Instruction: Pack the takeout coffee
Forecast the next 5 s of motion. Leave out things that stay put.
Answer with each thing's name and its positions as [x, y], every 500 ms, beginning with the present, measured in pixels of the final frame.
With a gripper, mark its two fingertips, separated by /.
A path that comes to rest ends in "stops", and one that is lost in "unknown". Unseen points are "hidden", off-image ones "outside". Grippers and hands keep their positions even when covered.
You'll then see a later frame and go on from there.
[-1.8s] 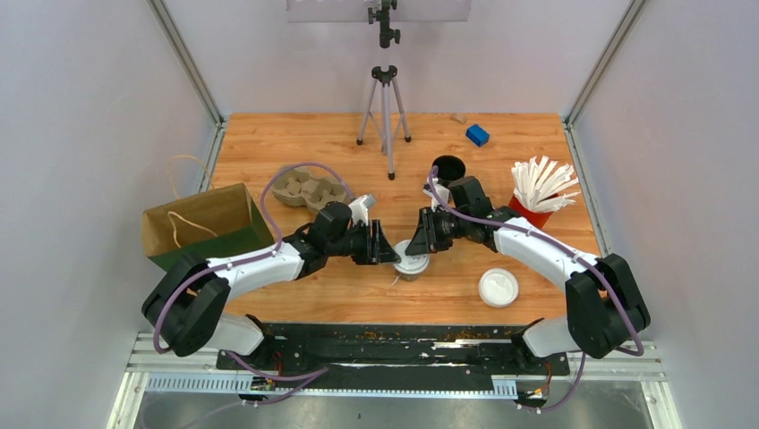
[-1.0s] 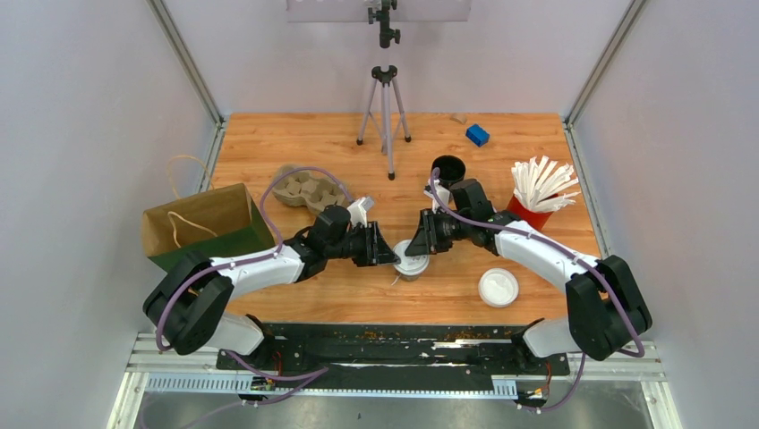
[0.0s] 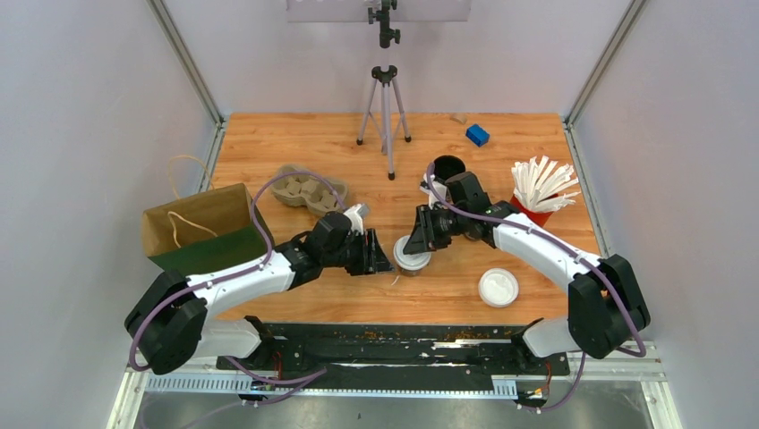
robot's left gripper: [383, 268]/[393, 267] [387, 239]/[399, 240] [393, 241]/[405, 246] [399, 243]/[405, 245] [399, 239]/[408, 241] [384, 197]/[400, 202] [313, 184]/[345, 198] [296, 207]/[328, 222] [293, 207]/[326, 222] [288, 206]/[322, 220] [287, 206]/[320, 220]
robot's right gripper: [404, 251]/[408, 251] [404, 253]/[409, 252] [405, 256]/[409, 255] [405, 256]/[409, 255] [406, 252]/[414, 251] [407, 242]/[431, 236] [395, 243]/[425, 230] [394, 251]/[422, 236] stops

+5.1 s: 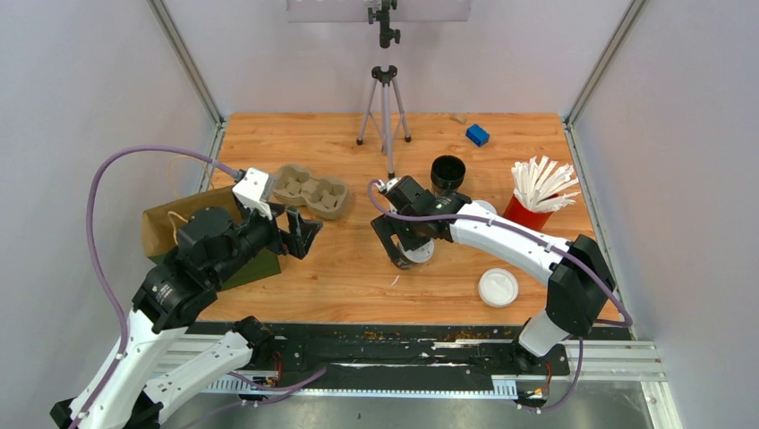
dark coffee cup with white lid: [414, 251] [412, 255] [412, 255] [412, 254] [408, 250] [416, 243] [432, 231] [429, 222] [413, 223] [403, 217] [391, 214]
robot's left gripper: [287, 206]/[321, 221] [287, 206]/[321, 221] [286, 207]/[320, 222] [286, 207]/[320, 222] [287, 207]/[321, 222] [287, 207]/[321, 222] [282, 207]/[317, 221] [269, 204]/[306, 216] stops
robot's right gripper: [390, 254]/[420, 237] [389, 251]/[418, 234] [407, 249]/[423, 239] [414, 241]/[429, 232] [418, 246]/[426, 241] [424, 243]/[430, 239] [441, 222]/[448, 216] [439, 224]/[447, 215] [420, 230]/[430, 207] [405, 227]/[408, 204] [395, 213]/[395, 206]

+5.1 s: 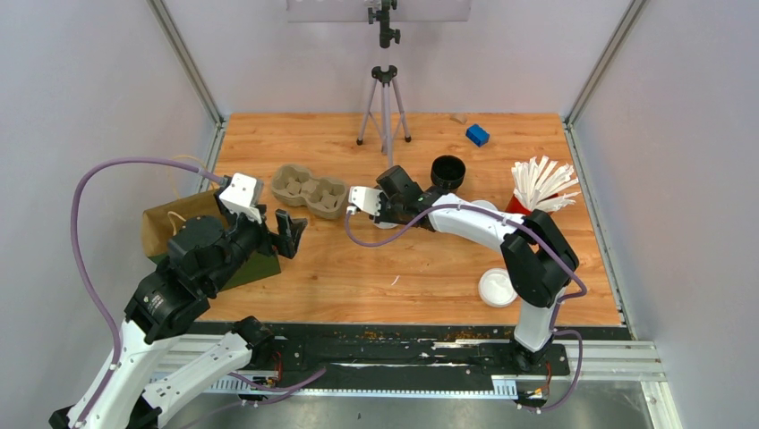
dark coffee cup with white lid: [388, 213] [383, 221] [398, 227] [423, 227] [429, 221] [431, 220] [430, 219] [424, 215] [418, 211] [404, 214] [410, 219]
robot's right gripper: [394, 213]/[395, 206] [392, 223]/[394, 217] [413, 233]/[418, 231] [434, 228]/[439, 229] [436, 227]/[441, 228] [438, 226]/[444, 228] [431, 213]/[442, 214] [411, 209]/[426, 197] [422, 214]/[428, 207] [409, 214]/[416, 210] [421, 225]/[427, 227]

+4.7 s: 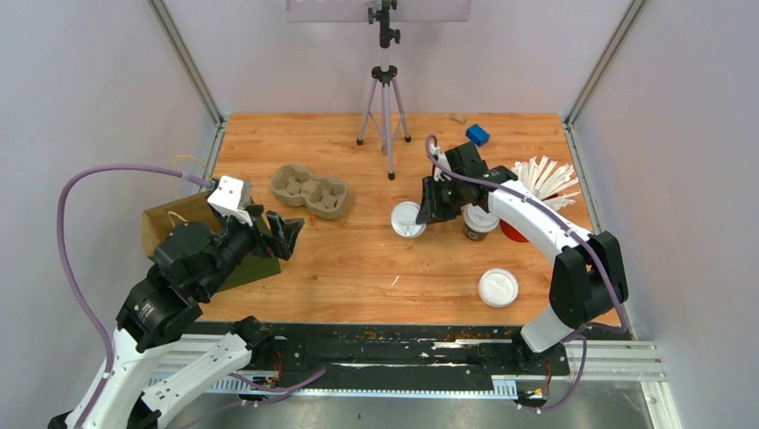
dark coffee cup with white lid: [409, 219] [412, 219] [413, 217] [412, 216] [410, 224] [416, 247] [408, 265] [407, 268] [410, 256] [424, 249] [429, 243]
robot's left gripper: [265, 206]/[302, 217] [265, 206]/[302, 217] [266, 207]/[302, 218] [266, 207]/[303, 219] [266, 207]/[303, 219] [267, 208]/[303, 219] [268, 211]/[304, 223] [266, 218]/[301, 231] [265, 218]/[300, 230] [254, 218]/[289, 230] [251, 219]/[287, 231]
robot's right gripper: [417, 222]/[424, 221] [420, 221]/[427, 223] [423, 218]/[431, 222] [422, 208]/[431, 213] [415, 201]/[423, 204] [399, 203]/[410, 205] [411, 247]/[435, 250] [402, 277]/[419, 279] [407, 264]/[417, 263] [436, 259]/[444, 252] [436, 256]/[442, 247]

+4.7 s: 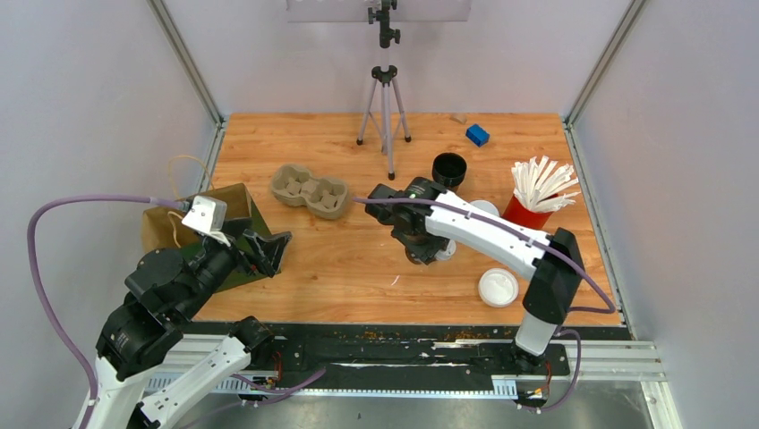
dark coffee cup with white lid: [431, 247] [428, 240] [425, 234] [429, 219] [428, 217] [429, 219] [428, 218] [419, 221] [405, 224] [383, 226] [388, 219]
robot's right gripper: [436, 257]/[443, 248] [437, 256]/[443, 246] [441, 247]/[445, 237] [438, 247]/[441, 235] [429, 231]/[436, 214] [432, 227]/[435, 210] [427, 219]/[429, 210] [425, 220]/[427, 213] [409, 222]/[413, 216] [393, 222]/[398, 220] [399, 215]/[404, 216]

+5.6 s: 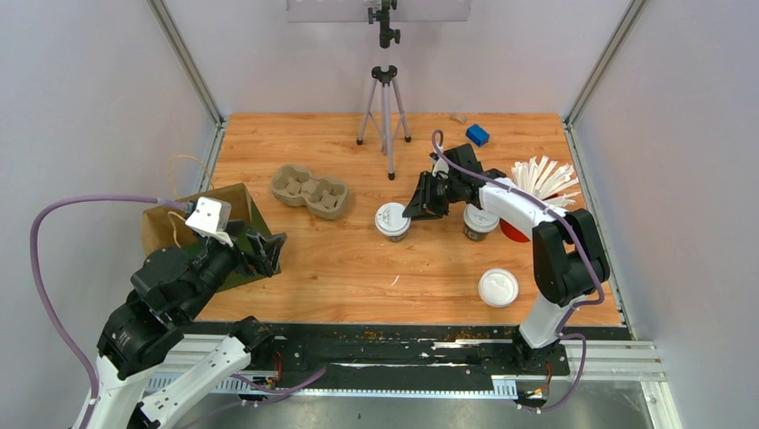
dark coffee cup with white lid: [394, 222] [396, 222] [396, 222] [396, 222] [396, 222] [413, 220] [445, 217] stops
green paper bag: [211, 236] [211, 236] [211, 236] [211, 236] [211, 236] [211, 236] [211, 236] [211, 236] [211, 236] [224, 235] [241, 235]
robot's left gripper: [247, 220]/[284, 232] [247, 221]/[285, 232] [247, 221]/[285, 232] [246, 221]/[283, 232] [245, 220]/[283, 231] [245, 220]/[283, 231] [245, 220]/[283, 231] [241, 217]/[281, 227] [229, 189]/[266, 195] [244, 217]/[256, 220] [288, 232]/[288, 232]
robot's right gripper: [404, 214]/[410, 217] [405, 206]/[422, 210] [374, 215]/[405, 198] [382, 219]/[411, 199] [383, 224]/[409, 206] [393, 220]/[418, 204] [432, 214]/[461, 202] [427, 198]/[460, 185] [416, 201]/[450, 183] [424, 215]/[457, 197] [427, 218]/[459, 199]

